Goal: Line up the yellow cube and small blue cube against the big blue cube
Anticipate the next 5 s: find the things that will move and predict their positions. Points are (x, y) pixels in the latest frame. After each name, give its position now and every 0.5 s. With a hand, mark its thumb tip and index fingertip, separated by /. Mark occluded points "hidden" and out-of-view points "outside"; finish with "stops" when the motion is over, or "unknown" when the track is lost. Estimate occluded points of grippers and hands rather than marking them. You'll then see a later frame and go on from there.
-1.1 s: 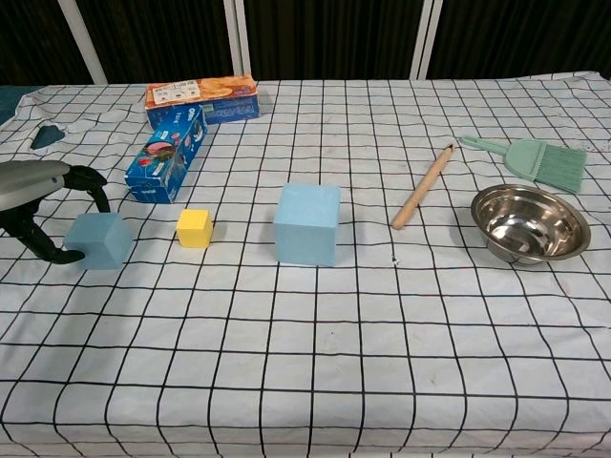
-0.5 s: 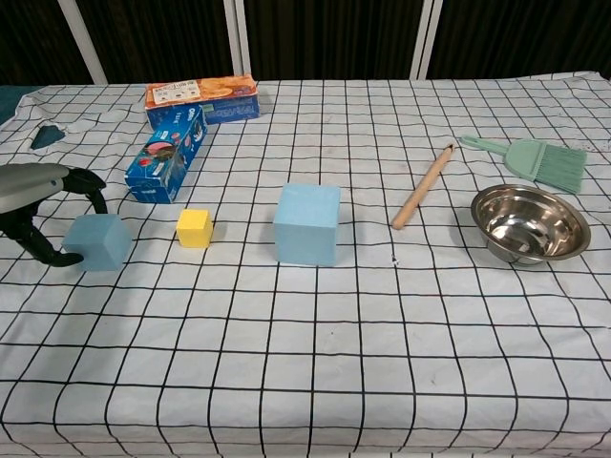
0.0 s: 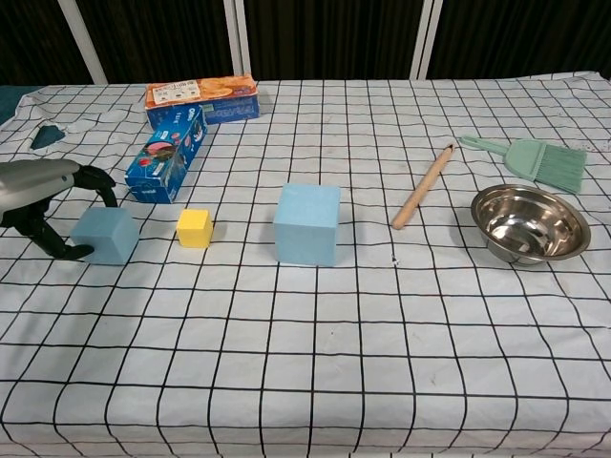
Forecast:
small blue cube: (105, 236) (162, 196) (237, 174) (242, 200) (254, 216) (261, 224) stops
silver and black robot hand: (92, 249)/(114, 208) (150, 210)/(169, 166) (225, 186)/(243, 144) (232, 211)/(248, 173) (245, 227)/(261, 189) (254, 236)/(269, 198) (258, 239)/(273, 200) (259, 244)/(277, 196) (224, 219)/(243, 165) (186, 231)/(205, 196) (188, 239)/(203, 209)

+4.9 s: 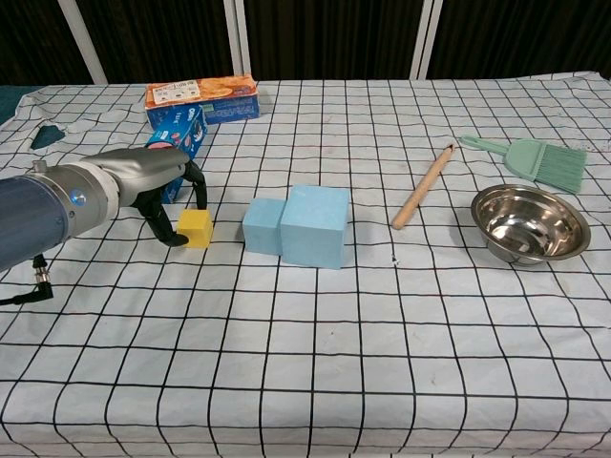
yellow cube: (195, 228) (197, 226) (216, 218) (227, 221) (233, 224) (238, 228) (236, 228) (236, 228) (236, 228) (241, 229) (243, 229)
silver and black robot hand: (187, 239)/(202, 209) (193, 236)/(206, 207) (214, 229)/(225, 199) (224, 231)/(236, 202) (233, 235)/(243, 206) (238, 247)/(248, 207) (225, 243)/(243, 194) (179, 256)/(204, 210) (196, 273)/(221, 224) (195, 266)/(221, 218) (121, 219)/(150, 144)

